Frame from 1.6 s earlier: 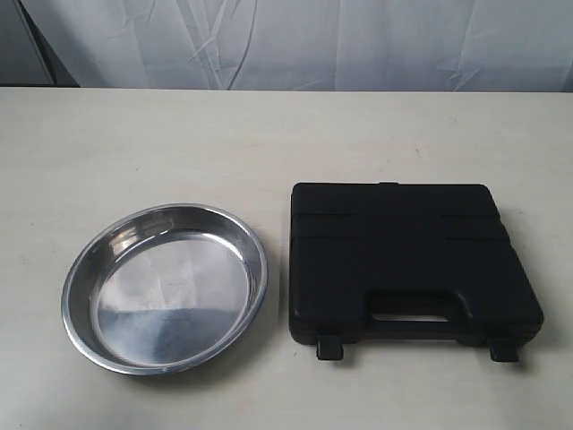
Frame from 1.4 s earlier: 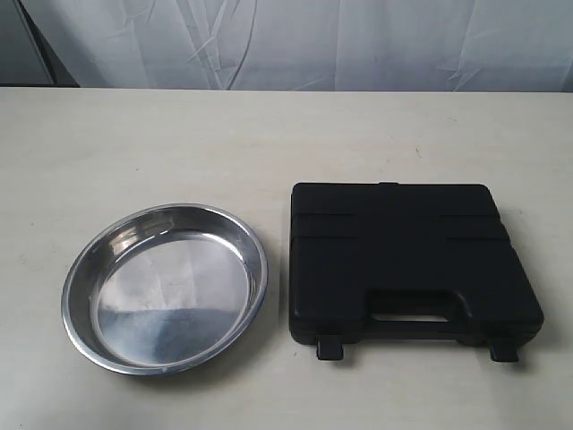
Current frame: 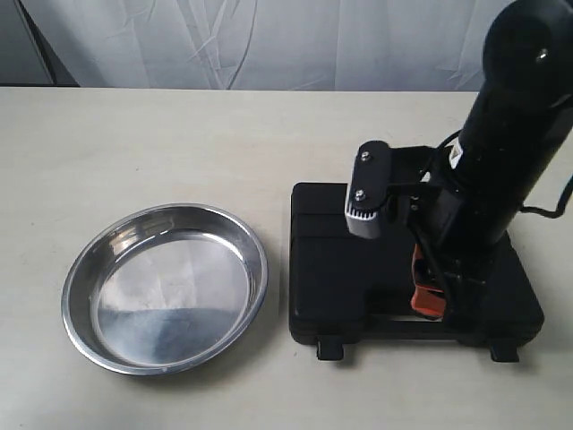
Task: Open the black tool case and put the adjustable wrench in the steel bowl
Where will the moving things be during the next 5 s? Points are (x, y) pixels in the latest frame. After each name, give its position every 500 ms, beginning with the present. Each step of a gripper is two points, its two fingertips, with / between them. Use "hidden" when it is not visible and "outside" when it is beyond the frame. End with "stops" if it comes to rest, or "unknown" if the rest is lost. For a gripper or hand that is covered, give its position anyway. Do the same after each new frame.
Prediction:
black tool case: (412, 264) (412, 264) (412, 264) (414, 265) (417, 267) (417, 269) (415, 273) (414, 274) (413, 273) (398, 278) (403, 288)
robot's right gripper: (419, 314)/(418, 271) (412, 346)/(407, 306) (406, 353)/(402, 316) (402, 344)/(400, 327) (406, 347)/(404, 330) (403, 335)/(401, 320) (397, 346)/(395, 330) (398, 335)/(396, 318) (391, 324)/(390, 306) (374, 348)/(374, 332) (380, 374)/(378, 358)

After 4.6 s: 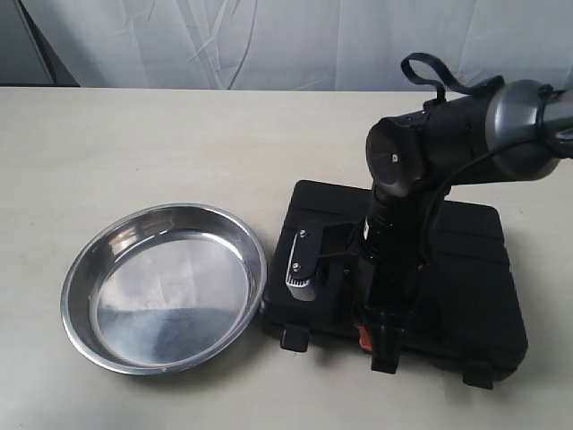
black tool case: (395, 279) (405, 290) (411, 290) (412, 292) (409, 295) (396, 254) (379, 208) (374, 190) (393, 236) (413, 276) (418, 276)
adjustable wrench with black handle: hidden hidden hidden hidden (410, 295) (400, 271) (387, 242) (381, 217) (398, 261) (418, 303) (424, 309)
robot's right gripper: (371, 355)/(370, 339) (383, 372)/(381, 356) (389, 358)/(387, 341) (395, 378)/(394, 362) (402, 260)/(400, 243) (401, 174)/(400, 162) (375, 116)/(375, 102) (367, 107)/(367, 94) (399, 135)/(399, 124) (416, 178)/(415, 165) (417, 139)/(415, 123)

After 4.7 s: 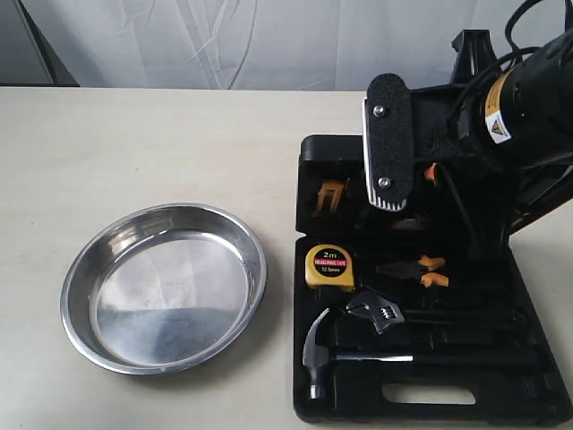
black tool case: (425, 281) (412, 272) (403, 261) (395, 247) (387, 234) (385, 231) (385, 258) (385, 265) stops
adjustable wrench with black handle: (430, 315) (421, 304) (413, 298) (407, 295) (400, 292) stops
robot's right gripper: (432, 169)/(431, 155) (416, 137)/(414, 120) (394, 150)/(392, 134) (371, 128)/(368, 86) (380, 98)/(384, 59) (379, 82)/(392, 35) (396, 83)/(427, 25) (413, 169)/(416, 166) (410, 292)/(410, 292) (300, 319)/(300, 319) (270, 157)/(270, 157)

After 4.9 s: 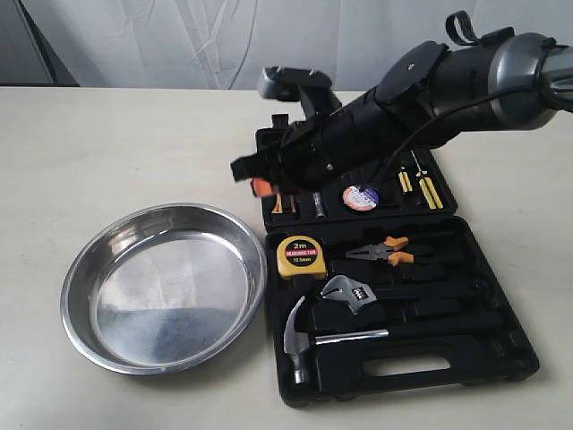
robot's right gripper: (258, 188)/(258, 188) (317, 112)/(317, 112) (387, 108)/(387, 108) (486, 212)/(486, 212) (413, 290)/(413, 290) (300, 221)/(300, 221) (330, 117)/(330, 117) (434, 187)/(434, 187) (423, 253)/(423, 253) (325, 204)/(327, 204) (369, 309)/(365, 275)

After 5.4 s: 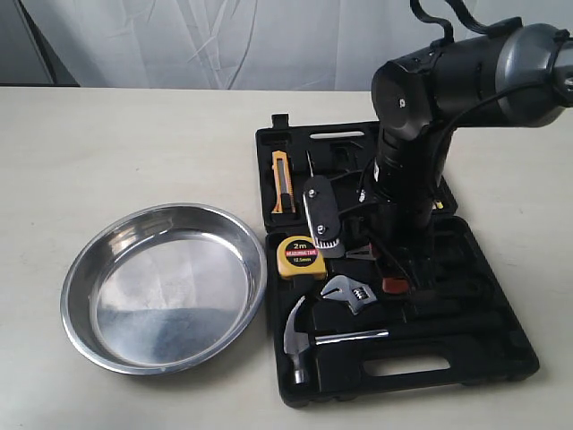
black tool case: (385, 265) (386, 266) (387, 267) (395, 275) (399, 280) stops
adjustable wrench with black handle: (400, 292) (401, 294) (402, 295) (406, 296) (408, 284) (329, 251) (197, 210) (176, 232) (173, 270) (168, 286) (168, 286)
robot's right gripper: (395, 296)/(380, 257) (397, 312)/(384, 274) (395, 316)/(387, 290) (401, 323)/(397, 306) (406, 308)/(401, 290) (339, 277)/(338, 257) (181, 212)/(189, 191) (160, 241)/(169, 222) (154, 253)/(174, 218) (144, 169)/(144, 169) (216, 126)/(216, 126)

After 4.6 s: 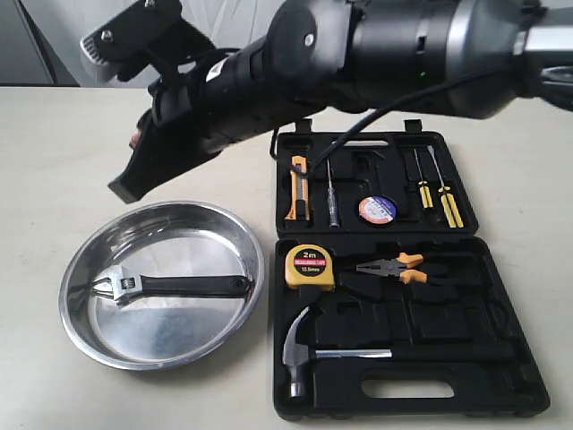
robot's right gripper: (138, 146)/(139, 146) (252, 126)/(252, 126) (372, 149)/(372, 149) (446, 151)/(446, 151) (504, 288)/(504, 288) outside outside outside outside stops

